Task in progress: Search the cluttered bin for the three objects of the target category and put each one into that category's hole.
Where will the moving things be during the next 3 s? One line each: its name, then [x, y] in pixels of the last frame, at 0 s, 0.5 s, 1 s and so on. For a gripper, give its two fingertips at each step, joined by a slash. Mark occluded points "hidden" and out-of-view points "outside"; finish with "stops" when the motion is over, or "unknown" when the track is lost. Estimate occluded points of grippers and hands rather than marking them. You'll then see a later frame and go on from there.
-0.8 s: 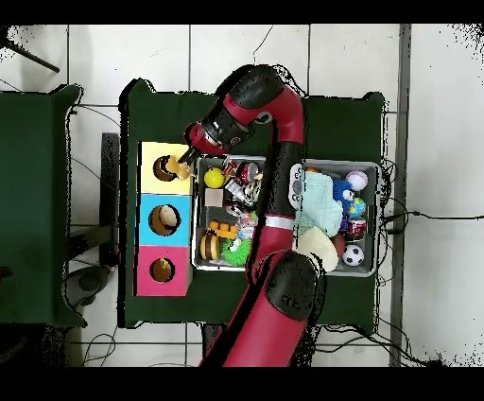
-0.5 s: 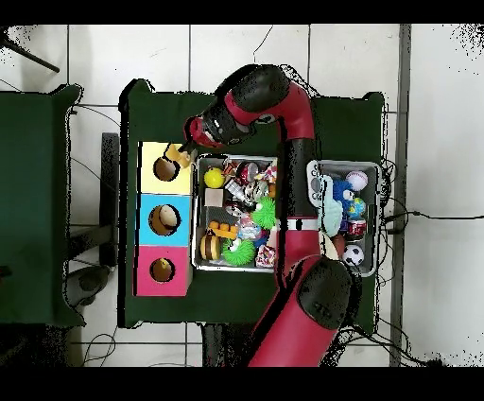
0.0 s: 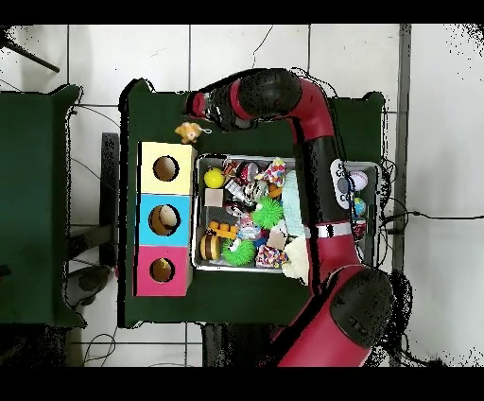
small orange plush toy: [188, 132] hidden [285, 38] [290, 32] [293, 29] stops
gripper: [188, 112]/[188, 112] [174, 125]/[174, 125] [164, 138]/[164, 138] [179, 129]/[179, 129] [199, 113]/[199, 113] [227, 88]/[227, 88] [243, 63]/[243, 63]

